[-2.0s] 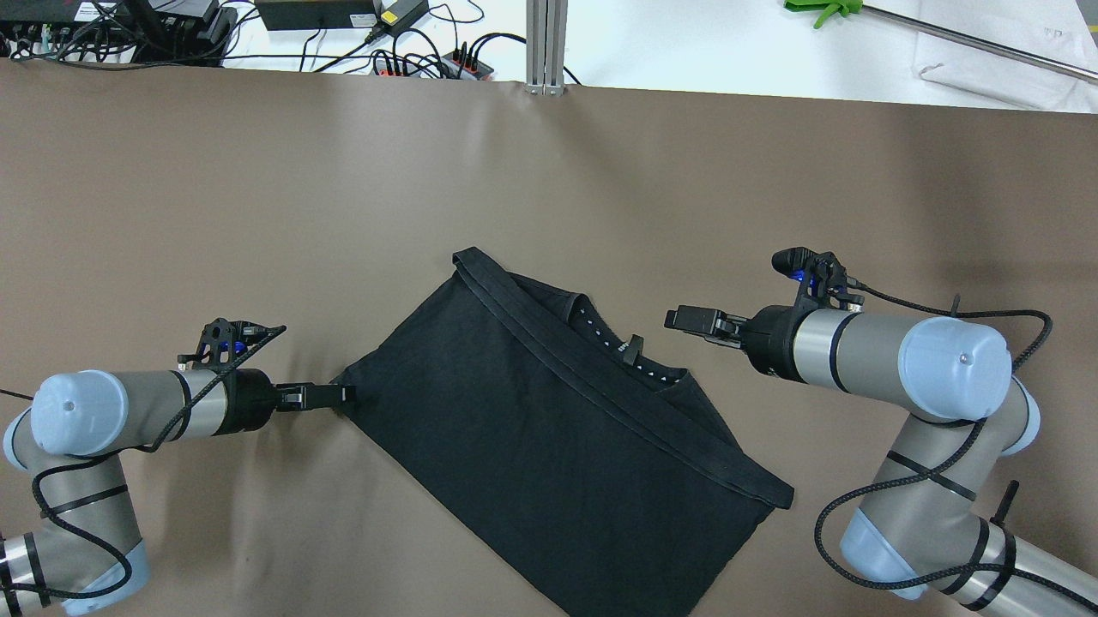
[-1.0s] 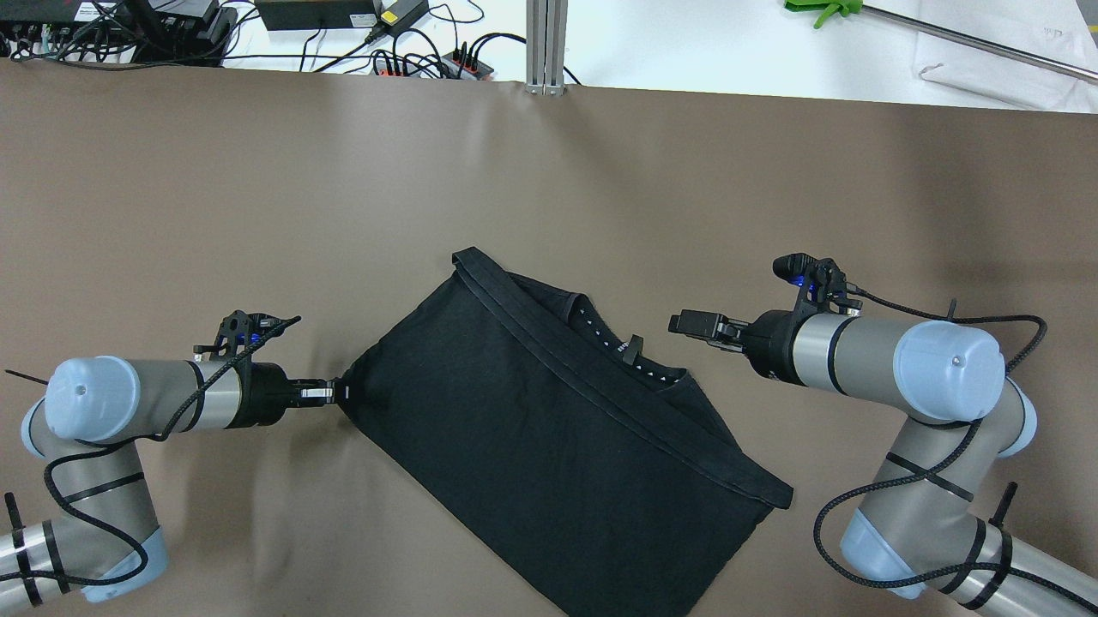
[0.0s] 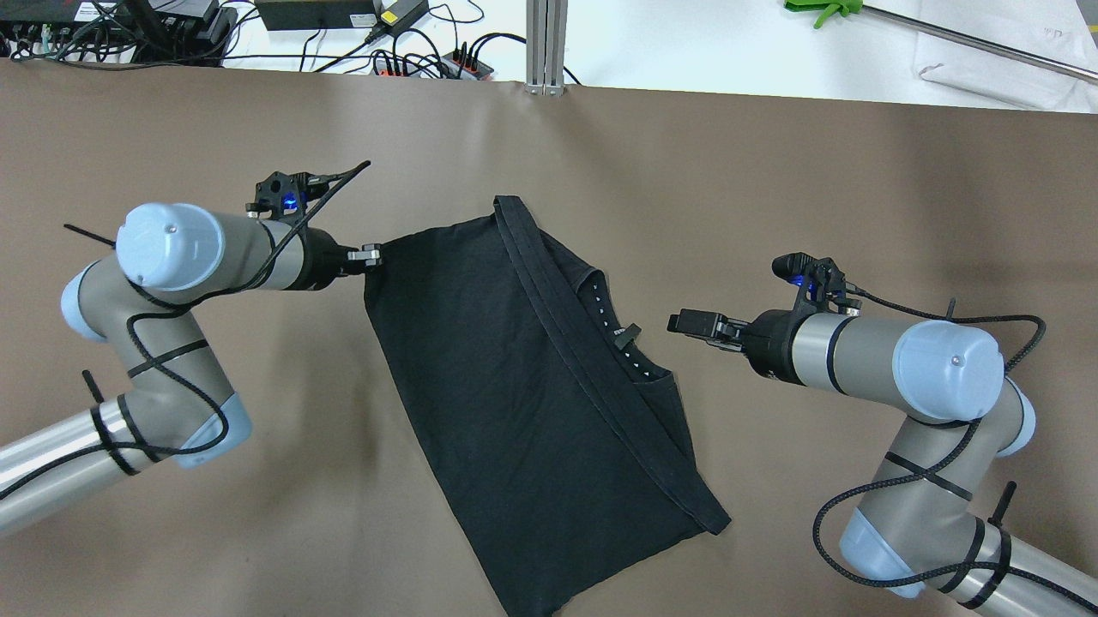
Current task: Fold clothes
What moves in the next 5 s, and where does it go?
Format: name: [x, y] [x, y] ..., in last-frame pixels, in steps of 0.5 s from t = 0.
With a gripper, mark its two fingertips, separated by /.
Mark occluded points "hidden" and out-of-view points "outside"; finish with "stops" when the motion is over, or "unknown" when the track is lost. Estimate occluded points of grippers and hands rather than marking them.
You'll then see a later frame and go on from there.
black T-shirt: [534, 398] [532, 363] [530, 355] stops
robot's left gripper: [382, 266]/[384, 265] [432, 193]/[434, 193] [453, 170]/[457, 170] [445, 162]/[477, 161] [415, 135]/[469, 136] [381, 144]/[432, 146] [350, 145]/[398, 148] stops
robot's right gripper: [672, 322]/[720, 340] [670, 323]/[718, 340] [667, 324]/[715, 342] [653, 330]/[702, 346] [619, 330]/[675, 338] [598, 300]/[656, 305] [583, 282]/[638, 281] [576, 291]/[630, 288] [567, 309]/[622, 305] stops

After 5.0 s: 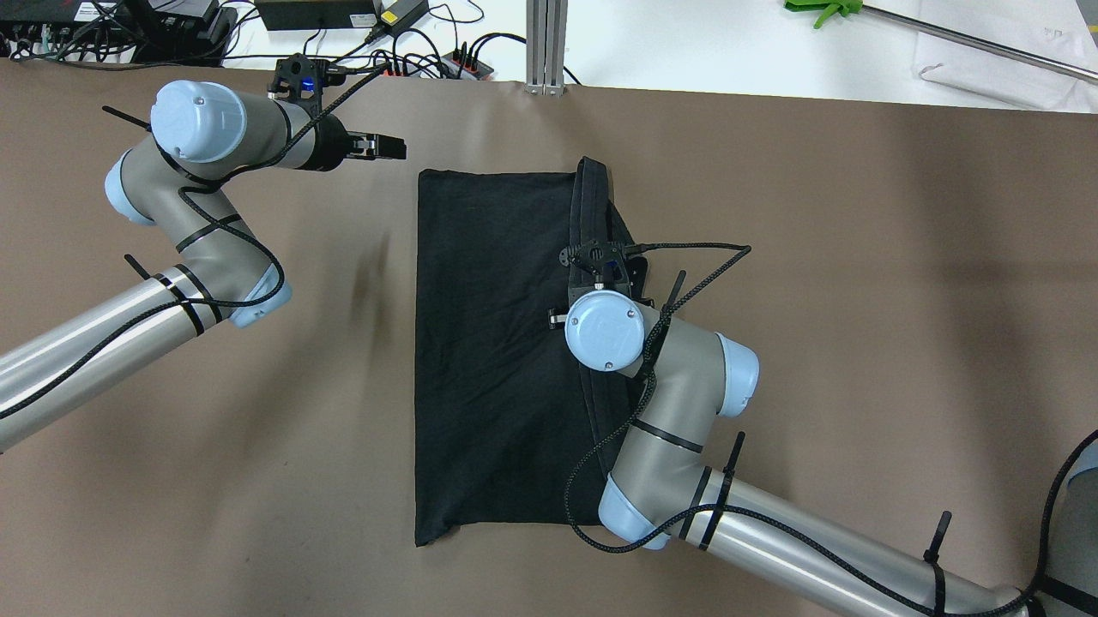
robot's right gripper: [575, 312]/[627, 307] [579, 306]/[631, 300] [576, 307]/[628, 301] [573, 315]/[626, 311] [584, 312]/[621, 308] [612, 297]/[618, 296] [630, 278]/[641, 276] [648, 275]/[667, 271] [652, 278]/[676, 273] [635, 278]/[684, 270] [641, 283]/[693, 276]

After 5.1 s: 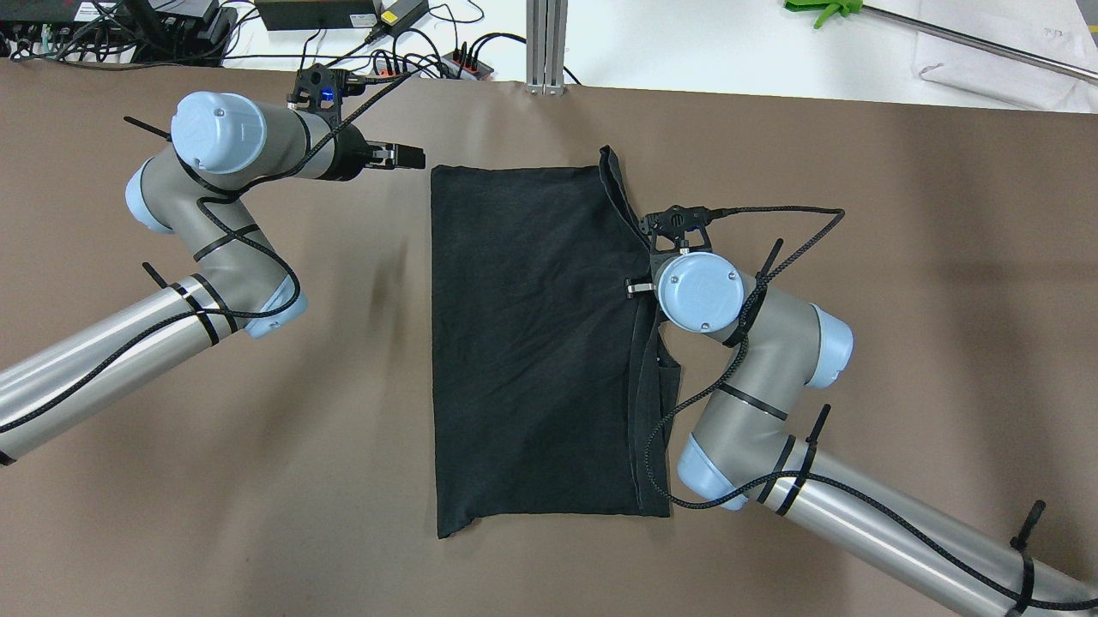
robot's right gripper: [648, 283]/[698, 276] [712, 273]/[762, 264] [688, 240]/[741, 237] [617, 219]/[670, 228] [592, 239]/[641, 246] [597, 246]/[645, 253] [612, 255]/[660, 262] [595, 240]/[644, 254] [577, 266]/[628, 284] [596, 321]/[647, 338] [633, 340]/[686, 357]

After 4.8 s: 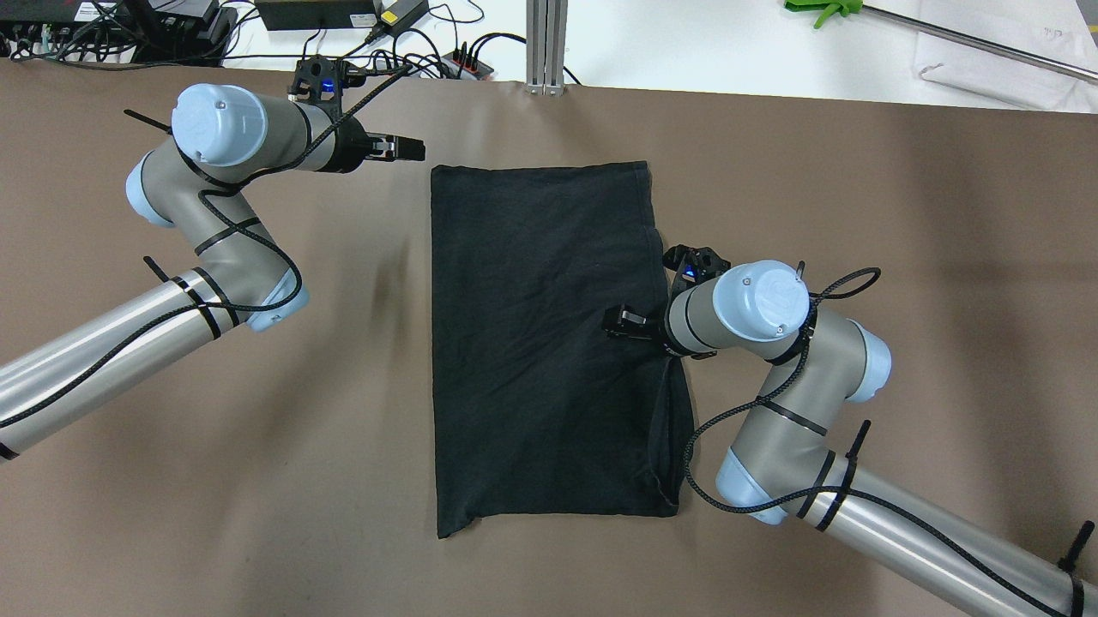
robot's left gripper: [375, 150]/[424, 153] [374, 151]/[422, 154] [374, 151]/[423, 154] [372, 152]/[421, 154] [366, 154]/[414, 157] [356, 157]/[404, 159] [355, 157]/[404, 159] [357, 157]/[405, 159] [377, 161]/[424, 157] [385, 232]/[428, 213] [370, 340]/[414, 324]
robot's right gripper: [615, 332]/[666, 349] [640, 346]/[694, 362] [622, 346]/[676, 368] [633, 403]/[684, 426] [616, 445]/[667, 469] [615, 462]/[666, 484] [606, 465]/[651, 485] [613, 472]/[615, 473] [605, 467]/[607, 468] [609, 440]/[612, 441] [608, 426]/[610, 427]

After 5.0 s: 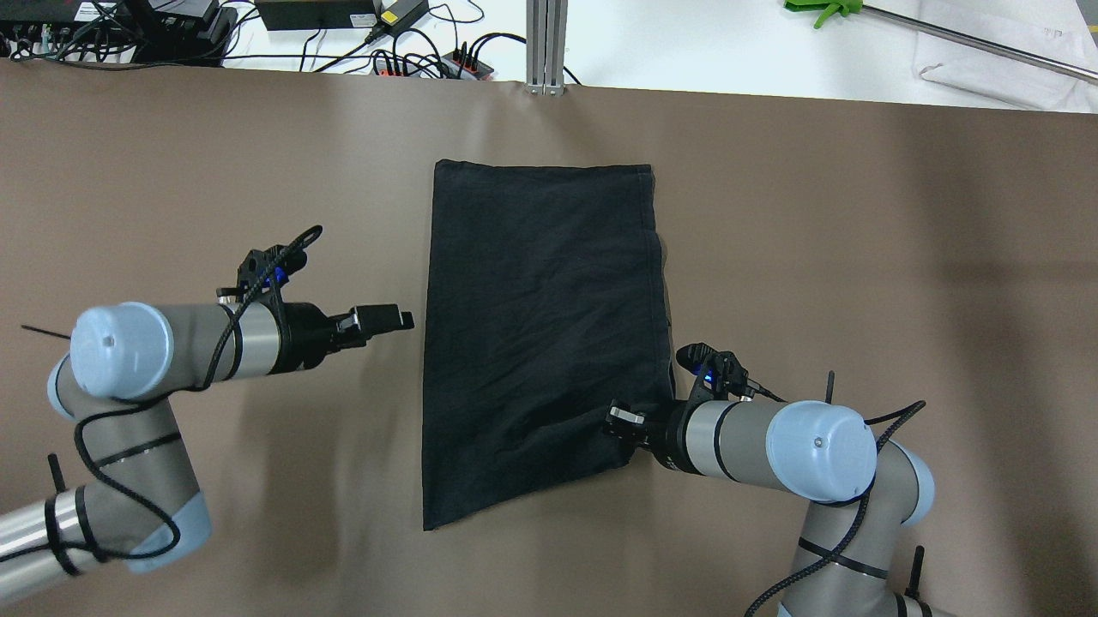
black T-shirt: [544, 331] [544, 331] [544, 331] [544, 330] [546, 327] [547, 332] [549, 360] [551, 403] [552, 401] [554, 368] [556, 346]
robot's left gripper: [370, 340]/[414, 324] [415, 441]/[464, 428] [411, 478]/[461, 468] [413, 502]/[462, 493] [434, 511]/[460, 507] [457, 514]/[458, 514] [449, 504]/[450, 504] [455, 508]/[456, 508] [447, 472]/[448, 472] [455, 365]/[456, 365] [453, 276]/[454, 275]
robot's right gripper: [608, 426]/[610, 427] [609, 424]/[611, 425] [609, 423]/[611, 424] [610, 420]/[613, 421] [613, 416]/[615, 417] [615, 415]/[617, 416] [613, 446]/[616, 448] [593, 546]/[596, 548] [588, 532]/[591, 533] [596, 416]/[599, 417] [620, 345]/[623, 347]

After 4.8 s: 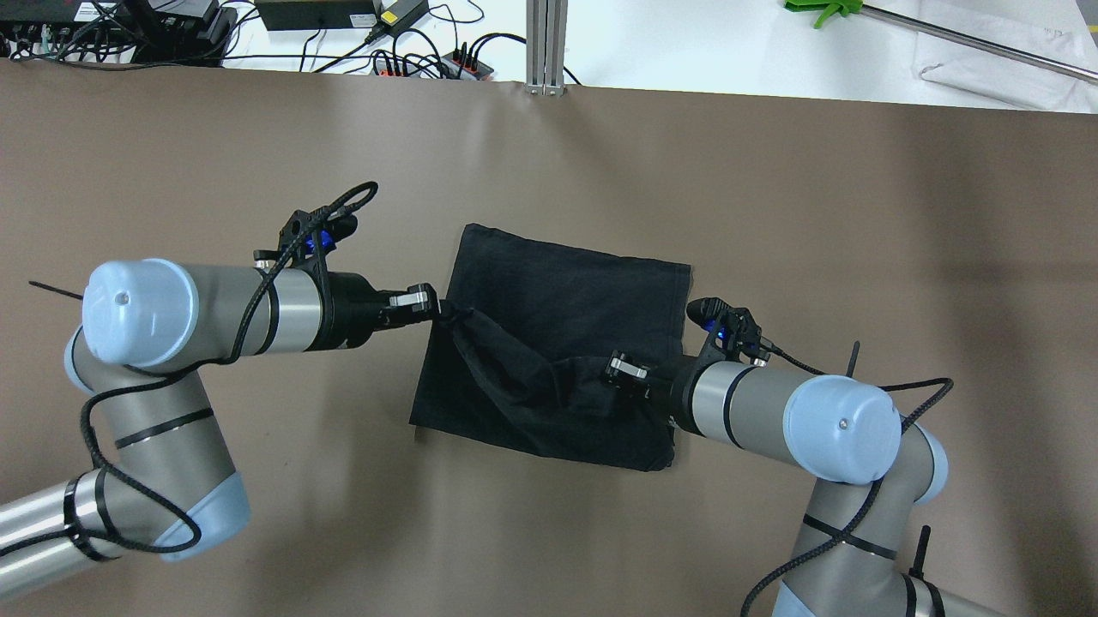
black T-shirt: [556, 351] [556, 341] [556, 334] [556, 331] stops
robot's left gripper: [450, 309]/[451, 309] [463, 249]/[464, 249] [470, 236]/[471, 236] [464, 232]/[465, 232] [467, 231]/[470, 230] [416, 197]/[458, 183] [384, 190]/[434, 177] [379, 190]/[429, 178] [377, 190]/[428, 180] [377, 191]/[427, 182] [343, 164]/[394, 160]
robot's right gripper: [606, 370]/[608, 371] [619, 323]/[621, 325] [613, 301]/[615, 303] [619, 292]/[622, 293] [615, 279]/[628, 287] [606, 260]/[655, 288] [576, 290]/[628, 315] [572, 280]/[626, 294] [633, 248]/[686, 255] [725, 184]/[780, 186] [876, 162]/[935, 148]

